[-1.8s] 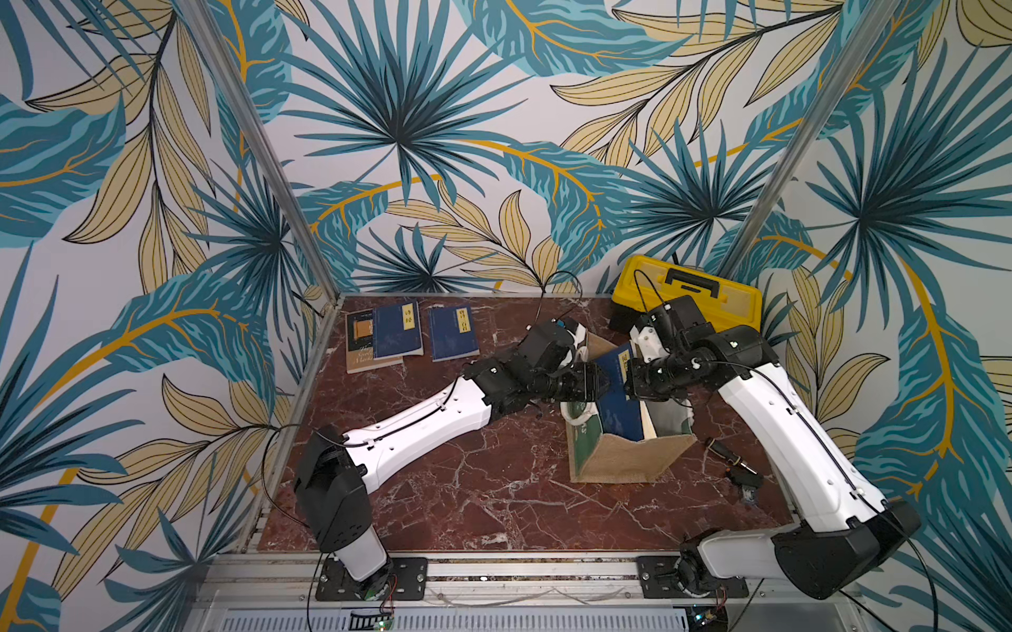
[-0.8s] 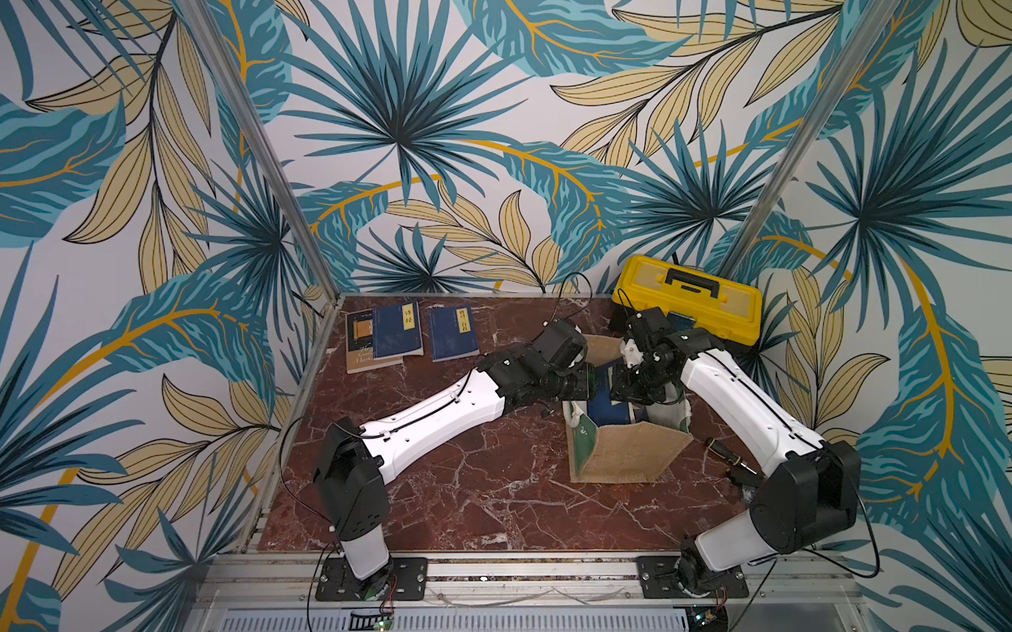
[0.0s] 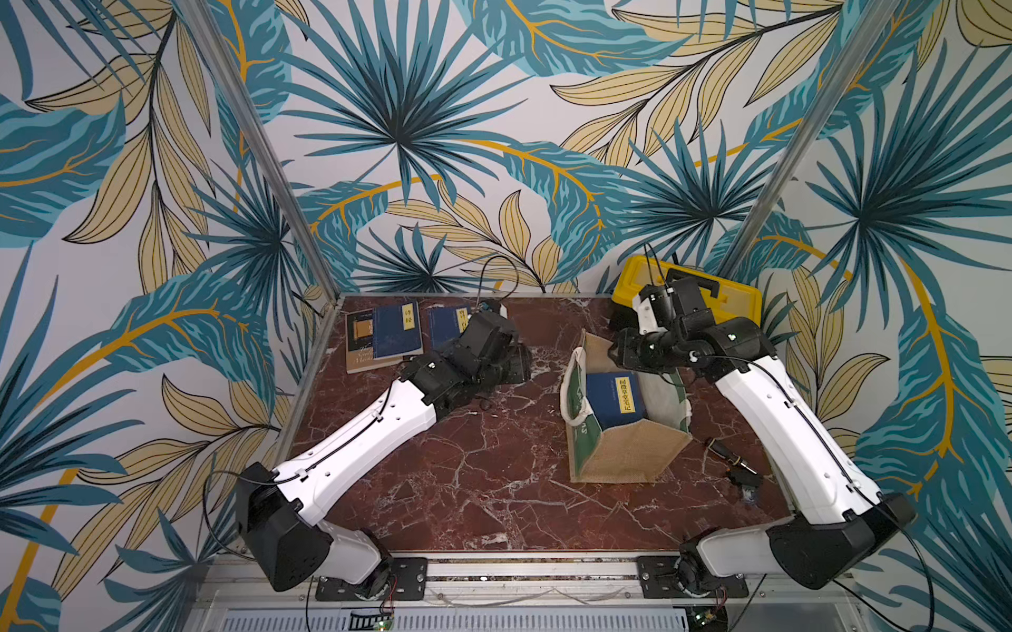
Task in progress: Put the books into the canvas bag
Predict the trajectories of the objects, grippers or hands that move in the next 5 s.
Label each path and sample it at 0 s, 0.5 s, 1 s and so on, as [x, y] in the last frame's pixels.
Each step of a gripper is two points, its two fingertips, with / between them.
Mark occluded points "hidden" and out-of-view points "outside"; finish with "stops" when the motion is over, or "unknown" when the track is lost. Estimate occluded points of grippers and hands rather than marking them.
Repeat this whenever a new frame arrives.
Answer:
blue book with yellow label: [452, 332] [452, 332] [452, 332] [453, 333] [455, 333] [461, 342] [477, 368] [488, 389] [485, 389] [487, 389] [496, 391]
robot's left gripper: [505, 360]/[531, 358] [455, 357]/[480, 349] [442, 350]/[463, 339] [432, 350]/[451, 338] [430, 352]/[449, 339] [438, 358]/[455, 346] [462, 400]/[481, 389] [455, 436]/[477, 424] [445, 416]/[464, 403] [458, 402]/[474, 391] [481, 413]/[491, 403]
robot's right gripper: [609, 353]/[626, 356] [518, 340]/[535, 340] [478, 340]/[495, 341] [469, 333]/[485, 337] [466, 342]/[478, 346] [478, 352]/[482, 353] [502, 388]/[508, 389] [517, 428]/[531, 429] [494, 391]/[511, 393] [508, 396]/[523, 398] [518, 401]/[524, 402]

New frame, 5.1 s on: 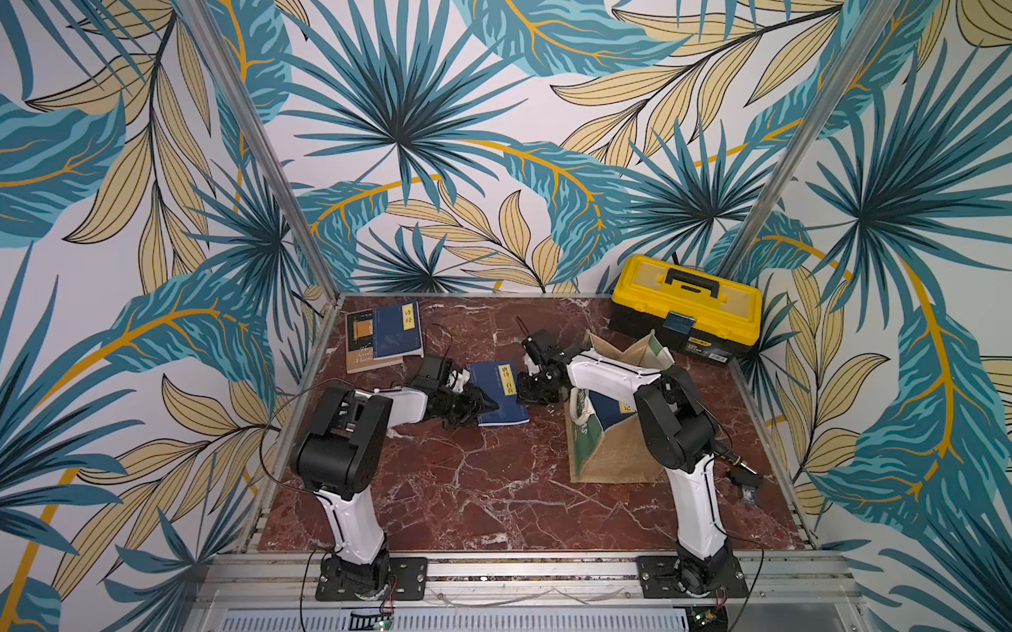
blue book with yellow label: [498, 392] [492, 387] [454, 368] [430, 375] [440, 366] [458, 353] [476, 340] [564, 345] [623, 360] [625, 380] [610, 389]
robot's left gripper: [488, 416]/[498, 407] [490, 406]/[492, 404] [453, 398]/[456, 397] [430, 407]/[434, 407] [446, 398]/[449, 398] [468, 375]/[470, 376] [474, 376]/[476, 376] [481, 374]/[489, 372] [566, 386]/[586, 384] [576, 393]/[594, 391] [571, 389]/[572, 389]
robot's right gripper: [518, 403]/[523, 404] [522, 406]/[532, 406] [516, 362]/[531, 360] [474, 391]/[490, 386] [475, 364]/[497, 359] [493, 343]/[507, 345] [507, 350]/[507, 350] [566, 345]/[568, 345] [660, 367]/[663, 367] [653, 397]/[655, 397] [634, 399]/[637, 399]

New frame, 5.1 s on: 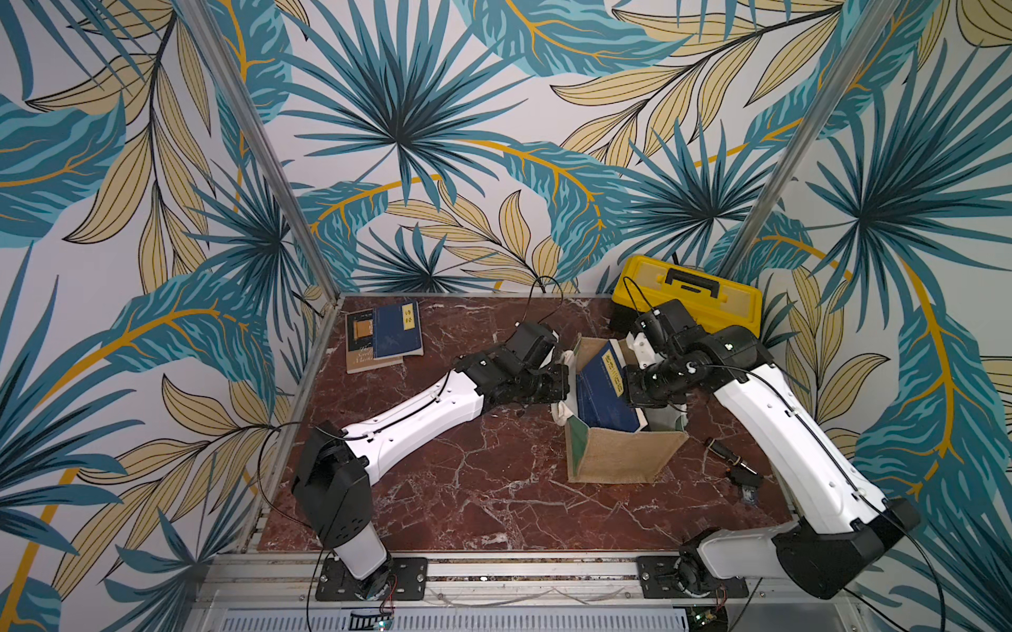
blue book with yellow label: [607, 390] [586, 394] [587, 398] stops
robot's left gripper: [566, 387]/[567, 387] [550, 385]/[551, 385] [549, 383]/[559, 381] [510, 358]/[533, 356] [466, 338]/[492, 331] [413, 312]/[436, 299] [375, 314]/[398, 297] [373, 326]/[395, 307] [396, 330]/[416, 312] [401, 347]/[425, 338] [361, 383]/[388, 372]
robot's right gripper: [625, 398]/[628, 398] [598, 402]/[600, 402] [603, 399]/[612, 401] [614, 369]/[633, 372] [523, 338]/[543, 336] [481, 324]/[502, 323] [463, 334]/[482, 334] [448, 341]/[465, 345] [443, 340]/[459, 345] [456, 355]/[473, 358] [450, 363]/[468, 365]

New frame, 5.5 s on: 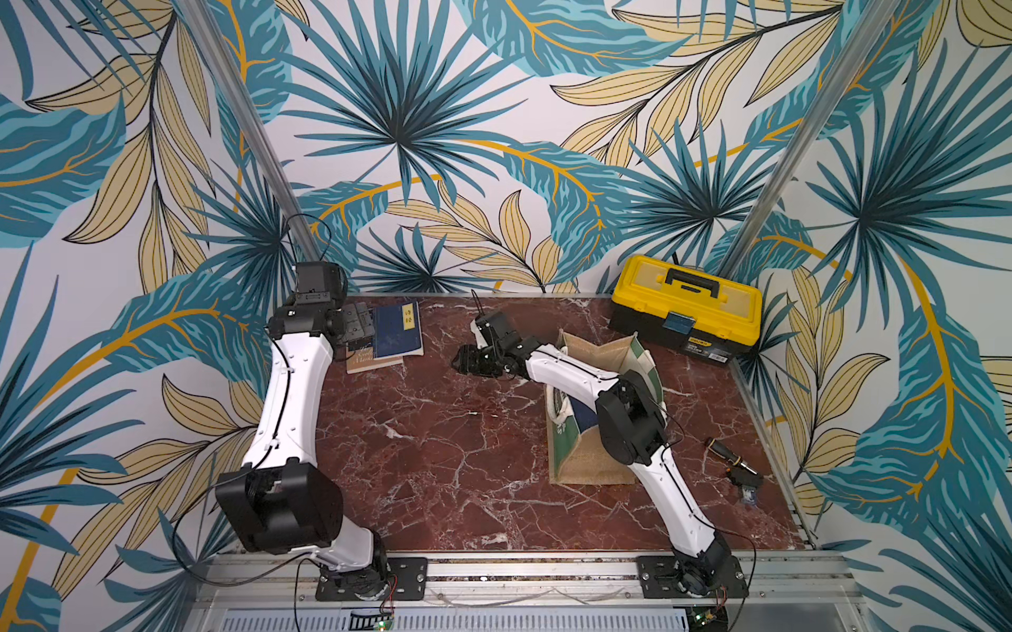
blue book with yellow label: [397, 330] [397, 330] [397, 330] [397, 330] [397, 330] [397, 330] [397, 330] [397, 330] [399, 330] [410, 324] [425, 315]
tan and black book: [373, 340] [373, 340] [373, 340] [373, 340] [373, 340] [373, 340] [373, 340] [373, 340] [376, 339] [389, 335] [406, 330]
robot's left gripper: [314, 337]/[360, 323] [307, 336]/[351, 326] [282, 355]/[330, 349] [265, 385]/[316, 370] [279, 400]/[328, 382] [360, 372]/[399, 354] [369, 342]/[399, 320] [334, 345]/[360, 321] [345, 344]/[370, 324] [363, 343]/[388, 325] [390, 345]/[410, 333]
robot's right gripper: [452, 364]/[470, 367] [453, 364]/[471, 365] [452, 362]/[470, 364] [436, 345]/[454, 346] [433, 354]/[451, 356] [430, 353]/[447, 355] [428, 344]/[447, 347] [427, 345]/[446, 348] [428, 342]/[446, 347] [440, 343]/[458, 347] [456, 328]/[473, 335]

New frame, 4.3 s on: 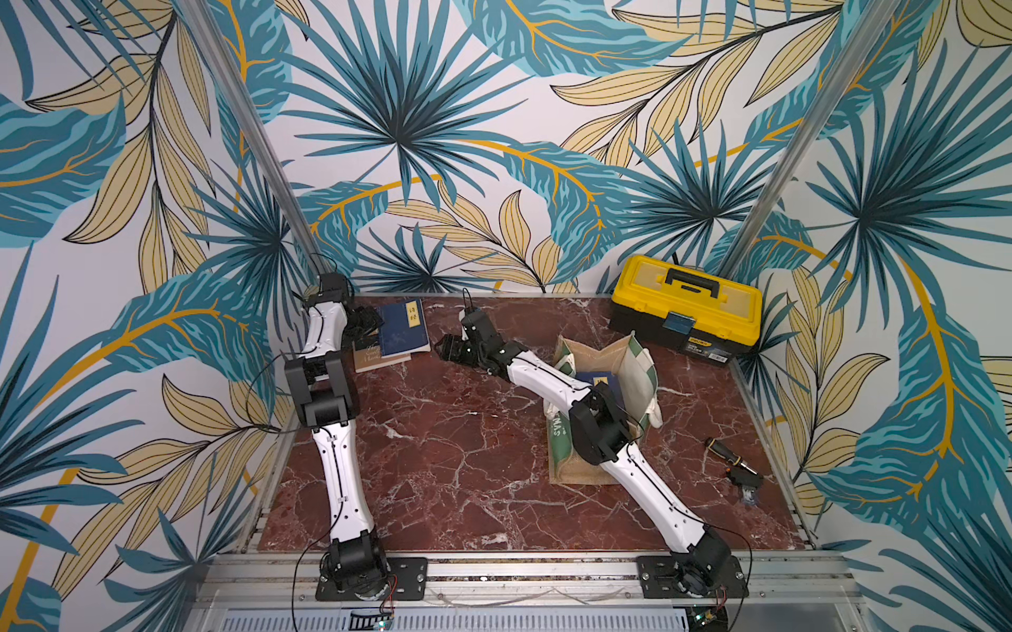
blue book with yellow label: [403, 329] [420, 318] [429, 312] stops
tan and black book: [381, 338] [401, 332] [411, 328] stops
robot's left gripper: [354, 344]/[380, 325] [378, 342]/[401, 328] [403, 351]/[419, 341] [420, 367]/[436, 360] [411, 320]/[428, 313] [403, 322]/[418, 314] [412, 336]/[427, 330] [417, 339]/[431, 334] [395, 325]/[409, 316] [366, 317]/[379, 305] [367, 317]/[380, 303]
robot's right gripper: [435, 346]/[453, 350] [450, 334]/[467, 340] [455, 324]/[470, 331] [456, 333]/[470, 339] [458, 338]/[473, 344] [459, 339]/[474, 344] [458, 330]/[474, 335] [454, 323]/[468, 329] [456, 331]/[470, 337] stops

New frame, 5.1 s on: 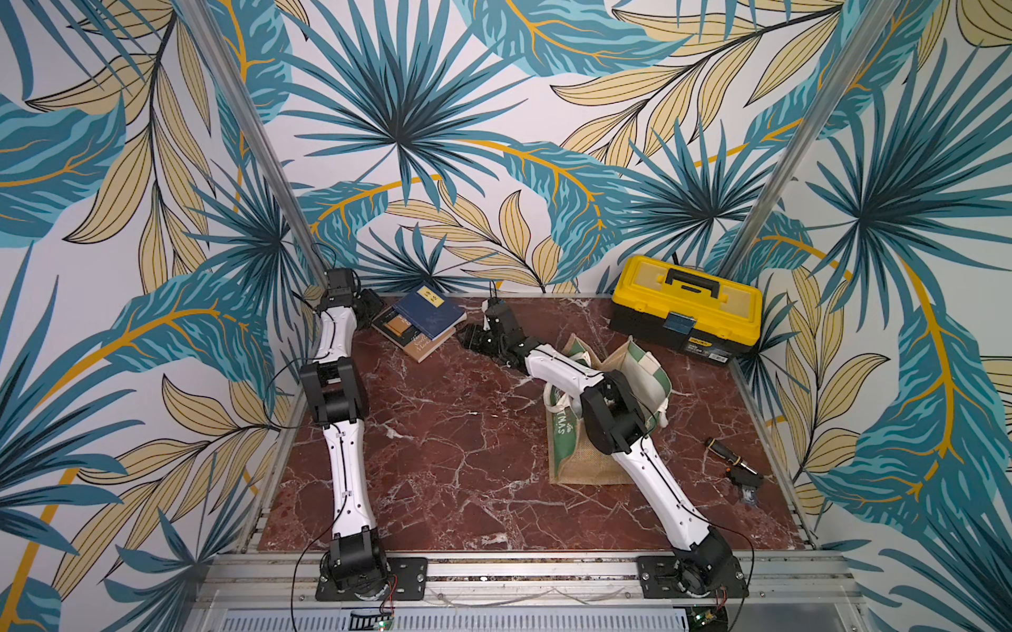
blue book with yellow label: [432, 311] [438, 309] [444, 310] [446, 310] [446, 312] [446, 329] [458, 383] [460, 401] [460, 410] [456, 405] [450, 368]
tan and black book: [413, 327] [427, 328] [440, 329] [445, 329] [446, 330] [445, 350] [438, 401] [437, 418] [438, 428] stops
robot's left gripper: [369, 316]/[383, 301] [390, 322]/[401, 310] [408, 335]/[418, 324] [409, 337]/[420, 326] [411, 340]/[422, 329] [412, 361]/[424, 350] [401, 389]/[418, 378] [404, 390]/[426, 376] [434, 437]/[449, 418] [450, 422]/[456, 412] [440, 380]/[442, 379]
robot's right gripper: [457, 333]/[472, 338] [458, 332]/[473, 337] [461, 339]/[474, 343] [478, 340]/[495, 344] [470, 338]/[484, 342] [473, 359]/[485, 360] [450, 439]/[465, 435] [451, 407]/[472, 400] [473, 400]/[490, 398] [470, 408]/[479, 408] [473, 361]/[492, 358]

